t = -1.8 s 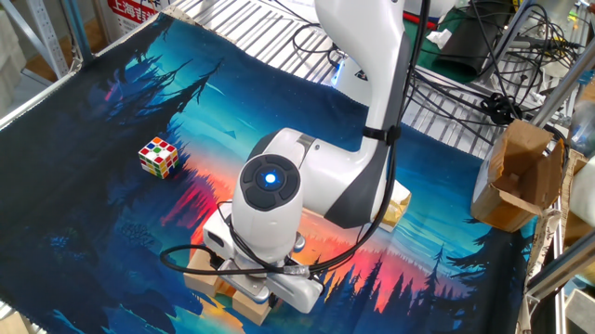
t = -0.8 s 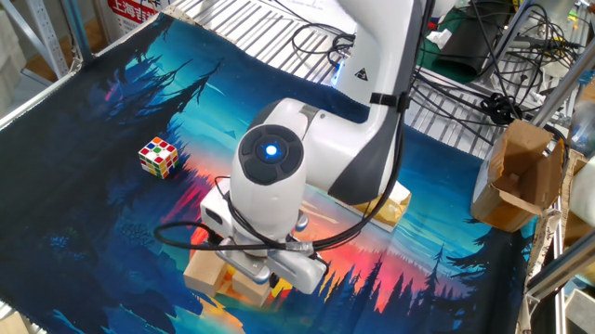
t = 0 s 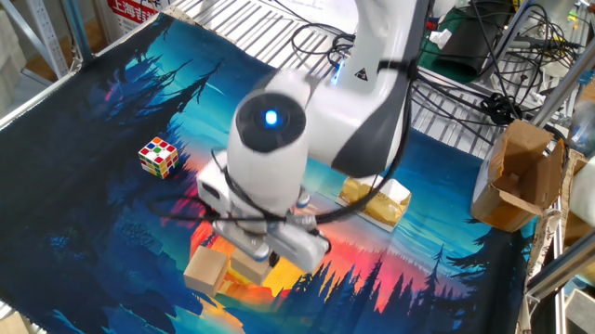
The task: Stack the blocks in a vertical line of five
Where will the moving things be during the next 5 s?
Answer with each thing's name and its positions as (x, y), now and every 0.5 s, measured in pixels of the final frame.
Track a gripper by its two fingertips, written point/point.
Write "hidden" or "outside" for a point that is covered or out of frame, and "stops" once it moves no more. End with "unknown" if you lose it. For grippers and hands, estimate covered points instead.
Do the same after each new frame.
wooden block: (252, 263) (250, 240) (249, 222) (249, 203) (248, 197) (249, 192) (250, 191) (250, 190) (250, 190) (250, 184) (252, 177)
gripper: (245, 242)/(271, 260) (242, 218)/(269, 237) (240, 201)/(267, 220) (239, 186)/(266, 204) (239, 177)/(266, 195) (240, 172)/(267, 189) (240, 171)/(267, 189) (241, 171)/(268, 189) (242, 170)/(267, 189) (242, 167)/(267, 186) (245, 156)/(270, 174)

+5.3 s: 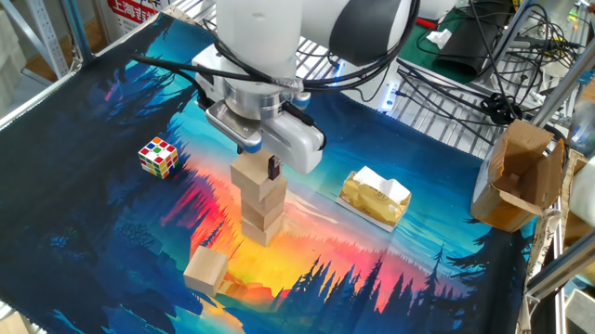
wooden block: (255, 173) (261, 168) (264, 166) (264, 167) (264, 168) stops

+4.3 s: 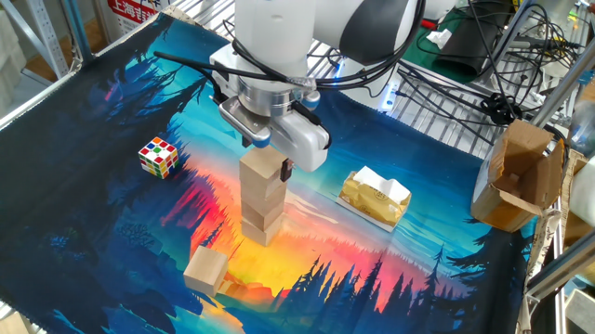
gripper: (255, 152)/(278, 171) (247, 146)/(282, 176) (238, 150)/(274, 181) (234, 158)/(270, 189) (225, 171)/(261, 204) (221, 185)/(258, 219) (219, 195)/(256, 229) (204, 207)/(242, 239) (202, 213)/(240, 245) (201, 219)/(239, 251) (201, 219)/(238, 252)

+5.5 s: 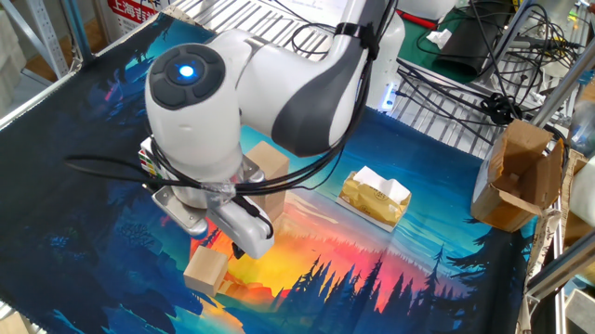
gripper: (202, 219)/(238, 252) (202, 220)/(239, 252) (203, 225)/(240, 255) (198, 230)/(236, 258) (189, 237)/(227, 264) (188, 242)/(226, 268) (187, 249)/(226, 274) (185, 253)/(224, 277) (186, 255)/(224, 277) (185, 257)/(223, 279) (187, 262)/(225, 282)

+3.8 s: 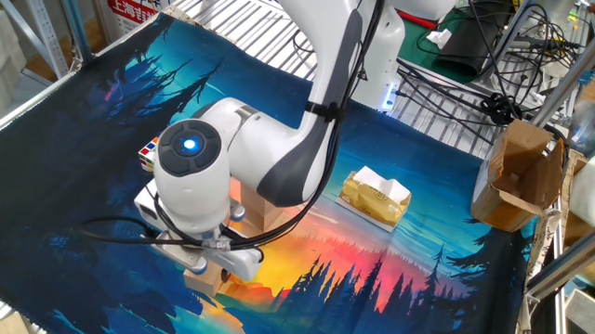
wooden block: (206, 271) (206, 271) (206, 271) (206, 271) (206, 271) (206, 272) (206, 272) (207, 268) (210, 260) (212, 250) (215, 242)
gripper: (186, 253)/(224, 277) (186, 255)/(225, 277) (184, 259)/(222, 280) (187, 262)/(226, 282) (186, 262)/(226, 281) (186, 262)/(226, 281) (186, 262)/(226, 281) (194, 265)/(219, 277) (198, 252)/(223, 265) (199, 242)/(225, 257) (203, 230)/(229, 246)

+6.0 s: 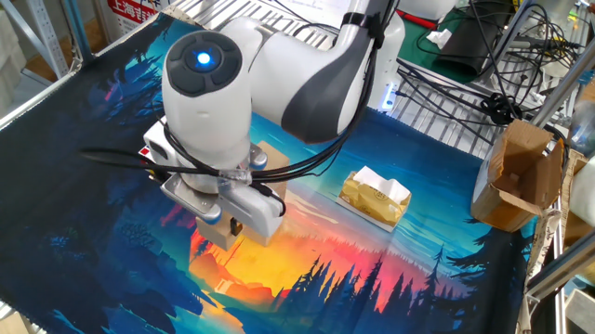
wooden block: (218, 225) (217, 222) (216, 221) (216, 221) (216, 222) (215, 223) (215, 221) (217, 210) (220, 195) (229, 180) (235, 169)
gripper: (208, 212)/(234, 229) (206, 208)/(231, 226) (205, 208)/(231, 225) (206, 208)/(231, 225) (205, 209)/(231, 226) (203, 211)/(229, 228) (203, 211)/(229, 228) (204, 200)/(230, 217) (205, 186)/(232, 203) (217, 168)/(244, 187) (222, 154)/(250, 173)

